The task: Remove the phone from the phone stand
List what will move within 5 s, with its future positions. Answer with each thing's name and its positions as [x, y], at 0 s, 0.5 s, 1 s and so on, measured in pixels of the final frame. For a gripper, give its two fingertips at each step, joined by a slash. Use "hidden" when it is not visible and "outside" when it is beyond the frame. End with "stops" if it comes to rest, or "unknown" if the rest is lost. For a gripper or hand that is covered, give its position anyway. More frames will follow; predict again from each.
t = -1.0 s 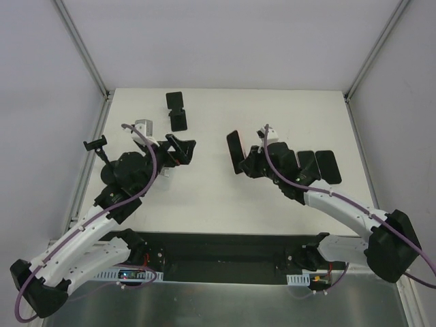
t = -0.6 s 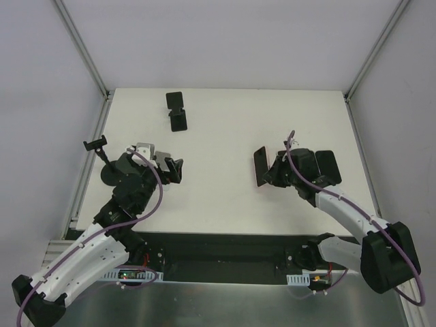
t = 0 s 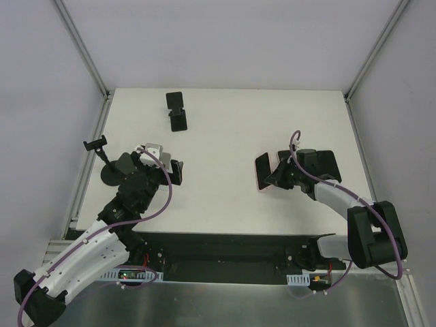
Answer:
phone with pink case: [264, 171] [268, 174] [268, 175] [268, 175] [268, 175] [268, 171] [269, 171] [271, 170] [274, 171] stops
robot's left gripper: [156, 155]/[182, 161] [158, 156]/[183, 161] [158, 156]/[183, 162] [158, 156]/[183, 162] [159, 156]/[184, 162] [159, 156]/[184, 162] [160, 153]/[185, 159] [160, 150]/[185, 154] [159, 145]/[183, 144] [154, 119]/[176, 114] [166, 104]/[186, 100]
robot's right gripper: [266, 180]/[267, 181] [271, 183]/[279, 186] [267, 178]/[283, 182] [255, 194]/[273, 197] [253, 191]/[267, 195] [254, 184]/[268, 188] [244, 173]/[260, 173] [238, 171]/[254, 171] [249, 171]/[266, 171] [258, 162]/[279, 158] [273, 170]/[295, 167]

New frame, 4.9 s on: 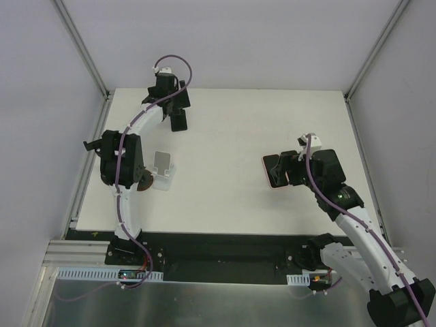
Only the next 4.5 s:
black folding phone stand: [176, 111] [176, 111] [185, 132] [193, 153] [193, 171] [185, 179] stops
robot's left gripper: [165, 105]/[185, 101] [167, 103]/[186, 99] [170, 106]/[184, 104] [197, 125]/[213, 127] [187, 158]/[203, 160] [179, 166]/[195, 168] [173, 157]/[197, 159] [120, 120]/[149, 114] [40, 123]/[81, 111] outside/[38, 126]
robot's right gripper: [272, 170]/[294, 167] [277, 172]/[300, 169] [277, 172]/[299, 169] [276, 172]/[298, 170] [273, 170]/[294, 170] [272, 172]/[293, 173] [277, 170]/[298, 171] [321, 146]/[351, 152] [376, 138]/[413, 153] [384, 134]/[422, 149]

